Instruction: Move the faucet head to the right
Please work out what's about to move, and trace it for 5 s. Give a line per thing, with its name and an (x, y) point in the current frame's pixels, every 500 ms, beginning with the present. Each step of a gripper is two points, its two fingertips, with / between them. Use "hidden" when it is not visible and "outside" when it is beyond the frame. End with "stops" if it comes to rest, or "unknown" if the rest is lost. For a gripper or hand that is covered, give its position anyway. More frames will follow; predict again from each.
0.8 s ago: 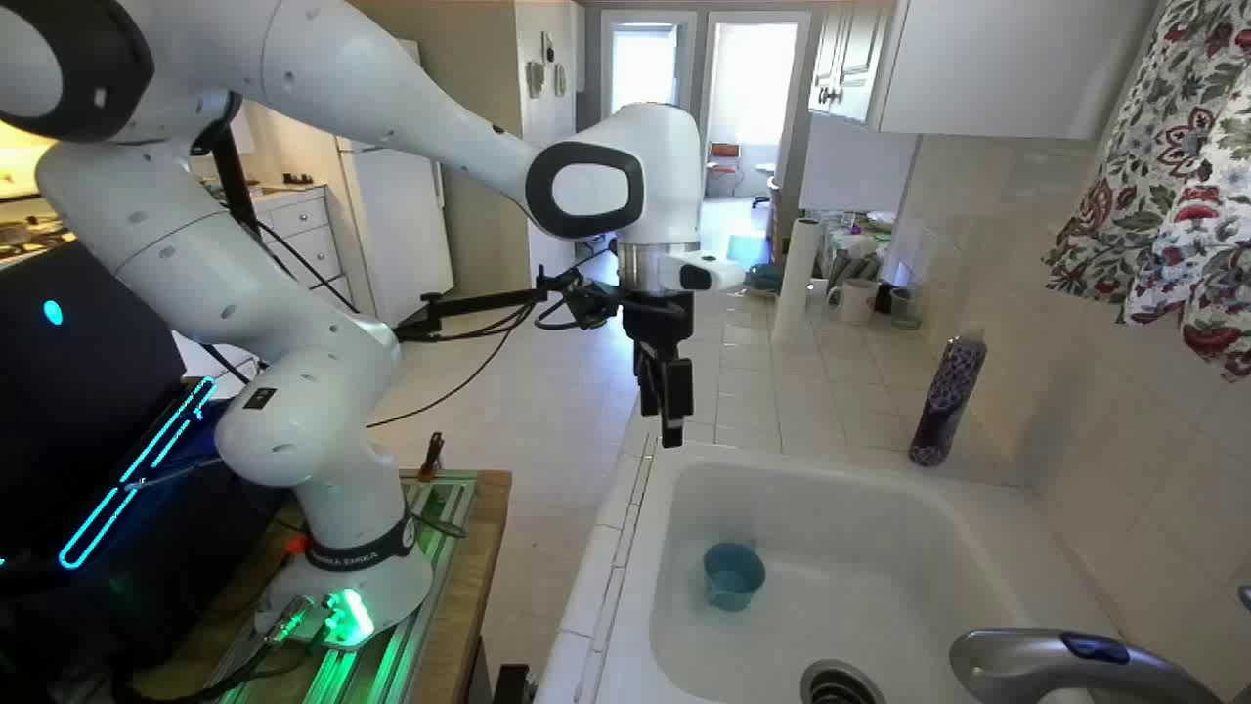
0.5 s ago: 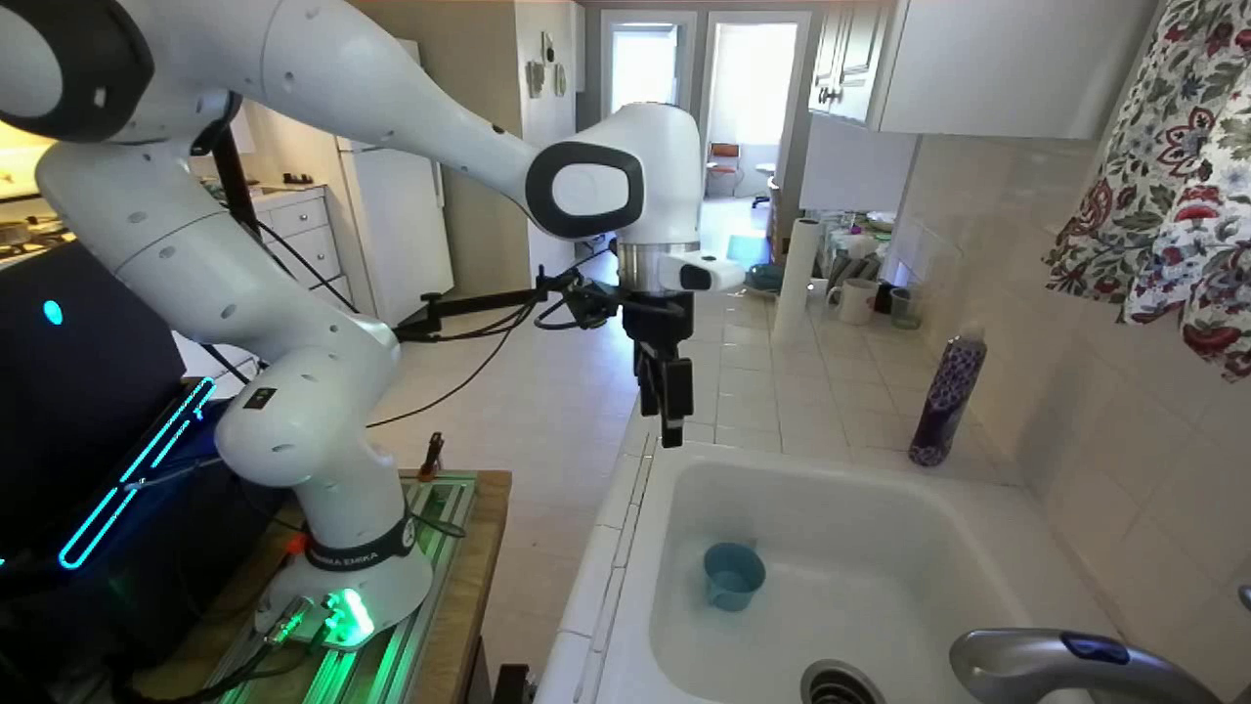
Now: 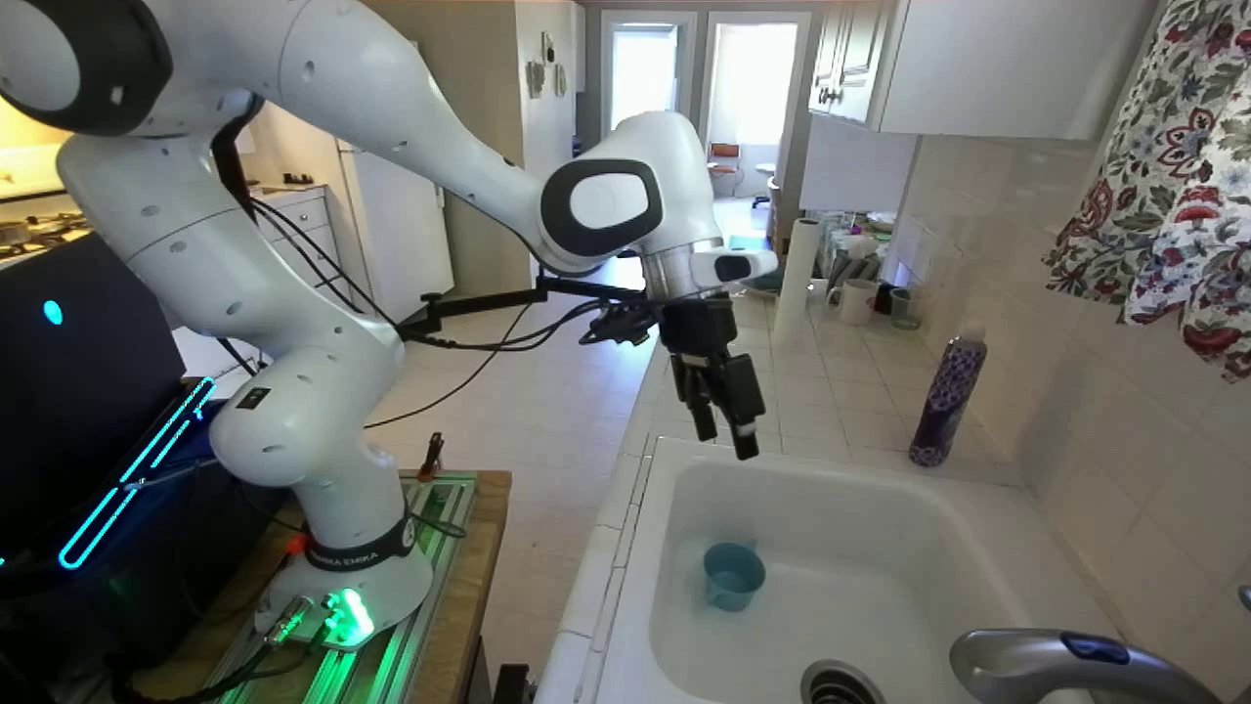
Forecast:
gripper: (746, 455)/(710, 439) (883, 484)/(841, 486) (988, 515)/(981, 517) (1023, 580)/(1022, 580) (1022, 630)/(1021, 630) (1028, 642)/(1027, 642) (1056, 693)/(1055, 693) outside (1004, 664)/(1003, 664) (890, 526)/(874, 517) (801, 410)/(780, 378)

